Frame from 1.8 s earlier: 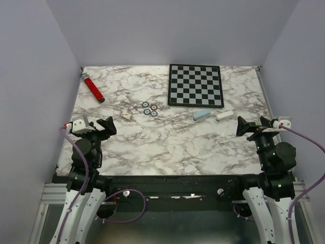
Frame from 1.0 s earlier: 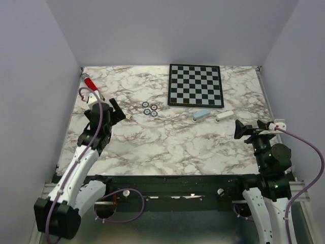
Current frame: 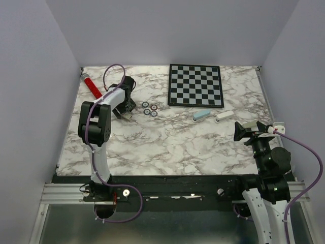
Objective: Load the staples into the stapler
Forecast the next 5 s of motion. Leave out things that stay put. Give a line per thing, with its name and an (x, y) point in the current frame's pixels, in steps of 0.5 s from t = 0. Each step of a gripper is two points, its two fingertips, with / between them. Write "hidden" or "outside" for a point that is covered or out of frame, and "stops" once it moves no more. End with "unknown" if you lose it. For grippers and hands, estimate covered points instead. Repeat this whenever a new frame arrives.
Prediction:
cream staple box sleeve: (126, 116) (126, 116) (140, 132) (149, 136) (156, 137) (157, 138) (157, 138) (158, 138) (161, 141) stops
robot's left gripper: (119, 118)/(129, 111) (122, 117)/(126, 114) (134, 130)/(138, 127) (150, 140)/(160, 133) (160, 144)/(170, 136) (151, 134)/(163, 127) (144, 131)/(154, 129) (153, 134)/(158, 133) (157, 140)/(160, 139) (155, 141)/(159, 139) (158, 141)/(159, 140)
robot's right gripper: (237, 121)/(257, 121) (236, 121)/(256, 121) (230, 121)/(248, 120) (212, 128)/(226, 126) (206, 135)/(217, 133) (196, 140)/(205, 140) (179, 144)/(188, 147) (170, 143)/(179, 147) (169, 140)/(177, 144) (168, 140)/(176, 143) (167, 140)/(174, 142)

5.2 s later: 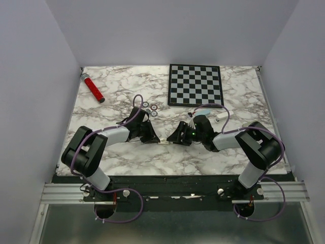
cream staple box sleeve: (163, 141) (164, 141) (165, 143) (166, 143) (168, 145) (170, 145) (170, 145) (170, 145) (170, 145) (169, 147) (166, 152)
inner tray of grey staples: hidden hidden hidden hidden (170, 144) (173, 145) (173, 145) (173, 145) (173, 145) (174, 146) (178, 150)
robot's left gripper: (159, 141)/(160, 141) (161, 141)/(161, 141) (161, 142)/(161, 142) (161, 142)/(161, 142) (161, 146)/(161, 146) (160, 147)/(162, 146) (163, 146)/(168, 143) (166, 144)/(169, 143) (168, 144)/(168, 144) (167, 145)/(167, 145) (163, 152)/(163, 152)
robot's right gripper: (167, 140)/(173, 142) (169, 141)/(173, 142) (171, 141)/(172, 142) (171, 142)/(171, 142) (177, 143)/(177, 143) (179, 144)/(179, 144) (179, 144)/(179, 144) (179, 144)/(179, 144) (179, 144)/(179, 144) (180, 145)/(180, 145) (184, 149)/(184, 149)

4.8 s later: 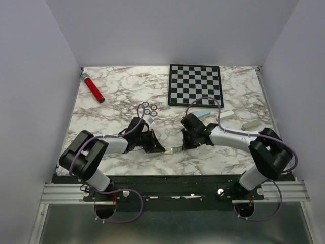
light blue stapler: (202, 115) (202, 115) (202, 115) hidden (202, 115) (196, 118) (176, 129) (168, 133) stops
robot's left gripper: (165, 150)/(165, 150) (160, 153)/(162, 152) (149, 150)/(161, 147) (132, 126)/(148, 129) (125, 124)/(142, 126) (123, 123)/(140, 125) (129, 124)/(145, 129) (139, 125)/(153, 135) (153, 124)/(162, 139) (171, 124)/(172, 140) (173, 128)/(172, 141)
robot's right gripper: (184, 148)/(184, 148) (185, 150)/(186, 150) (186, 150)/(197, 148) (194, 119)/(211, 121) (192, 113)/(206, 118) (198, 118)/(202, 119) (179, 132)/(182, 130) (168, 140)/(172, 133) (184, 131)/(198, 123) (197, 130)/(213, 124) (199, 130)/(215, 124)

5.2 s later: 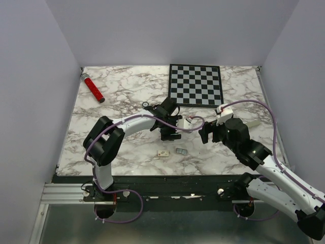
light blue stapler: (167, 133) (167, 133) (169, 118) (170, 118) (171, 119) (172, 119) (172, 118) (179, 115) (185, 111) (185, 109) (185, 116)
robot's left gripper: (173, 129)/(172, 140) (173, 132)/(173, 137) (171, 115)/(173, 120) (171, 117)/(173, 122) (173, 118)/(175, 123) (173, 118)/(176, 123) (166, 114)/(169, 119) (156, 118)/(159, 121) (146, 115)/(146, 115) (161, 94)/(174, 103) (186, 104)/(192, 123)
robot's right gripper: (200, 130)/(216, 124) (199, 131)/(215, 126) (192, 125)/(208, 123) (181, 115)/(191, 115) (178, 116)/(183, 117) (177, 118)/(177, 118) (183, 115)/(183, 115) (190, 114)/(190, 114) (195, 108)/(195, 108) (195, 106)/(195, 106) (191, 112)/(191, 112)

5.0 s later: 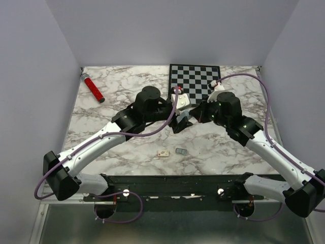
light blue stapler: (185, 116) (186, 118) hidden (186, 121) (186, 120) (185, 117) (185, 118) (184, 120) (182, 120) (181, 120) (177, 121)
robot's left gripper: (186, 104)/(192, 123) (186, 111)/(189, 124) (190, 112)/(192, 122) (188, 114)/(190, 120) (187, 113)/(189, 119) (175, 115)/(177, 120) (173, 118)/(175, 122) (169, 116)/(171, 118) (165, 111)/(172, 118) (165, 103)/(174, 113) (176, 105)/(183, 120)
robot's right gripper: (191, 112)/(191, 112) (191, 113)/(191, 113) (191, 113)/(191, 113) (191, 113)/(191, 113) (191, 113)/(191, 113) (197, 109)/(197, 109) (202, 109)/(202, 109) (202, 113)/(202, 113) (200, 112)/(200, 112) (198, 112)/(198, 112) (193, 114)/(193, 114)

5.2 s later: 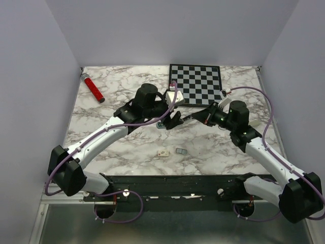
light blue stapler: (174, 121) (174, 121) (174, 121) (173, 121) (170, 125) (165, 131) (161, 137) stops
robot's left gripper: (178, 108)/(183, 122) (178, 114)/(181, 127) (178, 115)/(180, 125) (179, 118)/(181, 125) (178, 123)/(179, 126) (163, 134)/(163, 138) (163, 139)/(163, 142) (163, 134)/(163, 147) (163, 112)/(168, 128) (120, 106)/(138, 113) (105, 108)/(125, 110)
robot's right gripper: (192, 115)/(192, 115) (192, 115)/(192, 115) (191, 116)/(191, 116) (190, 116)/(190, 116) (189, 117)/(190, 118) (194, 124)/(202, 127) (201, 129)/(210, 132) (201, 131)/(213, 133) (198, 130)/(211, 131) (177, 139)/(190, 135) (165, 143)/(174, 135)

